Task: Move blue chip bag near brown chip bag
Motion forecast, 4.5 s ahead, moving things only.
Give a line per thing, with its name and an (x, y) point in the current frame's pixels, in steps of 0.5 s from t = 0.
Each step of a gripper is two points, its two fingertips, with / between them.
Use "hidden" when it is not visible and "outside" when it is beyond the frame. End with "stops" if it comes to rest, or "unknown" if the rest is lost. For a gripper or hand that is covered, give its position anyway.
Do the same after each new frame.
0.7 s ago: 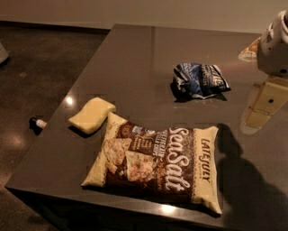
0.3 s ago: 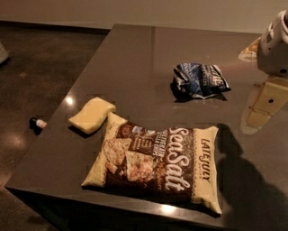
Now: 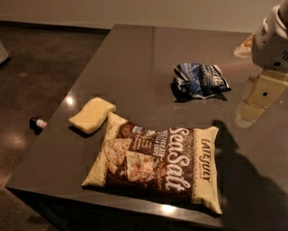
blue chip bag: (200, 81) (200, 81) (200, 81) (200, 81) (200, 81) (196, 82) (193, 83) (180, 82) (175, 82) (173, 82)
robot gripper: (242, 125)/(236, 54) (217, 102)/(219, 42) (206, 95)/(211, 44) (201, 97)/(207, 53) (197, 99)/(203, 63) (195, 96)/(199, 72) (194, 92)/(195, 81) (186, 87)/(186, 79) (182, 86)/(182, 79) (181, 87)/(181, 79)

